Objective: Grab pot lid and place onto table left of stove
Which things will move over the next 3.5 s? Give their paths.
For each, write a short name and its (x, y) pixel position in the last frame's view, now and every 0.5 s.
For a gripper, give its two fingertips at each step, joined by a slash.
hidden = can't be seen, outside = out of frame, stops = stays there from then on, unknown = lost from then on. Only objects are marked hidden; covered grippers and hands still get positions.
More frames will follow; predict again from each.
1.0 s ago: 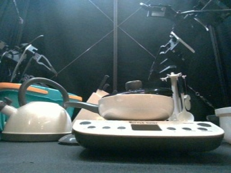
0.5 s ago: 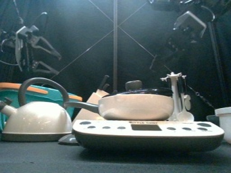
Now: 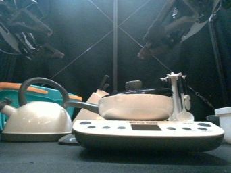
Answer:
black pot lid with knob: (136, 91) (136, 91) (136, 91) (136, 91) (136, 89) (104, 64) (37, 72) (13, 98)
left gripper: (51, 34)/(64, 56) (55, 35)/(67, 57) (58, 37)/(71, 58) (60, 38)/(72, 59) stops
right gripper: (144, 40)/(139, 57) (137, 56)/(136, 70) (130, 72)/(134, 82) (127, 85)/(134, 86) (128, 81)/(135, 83) (98, 52)/(106, 53) (30, 57)/(41, 60) (0, 81)/(10, 86)

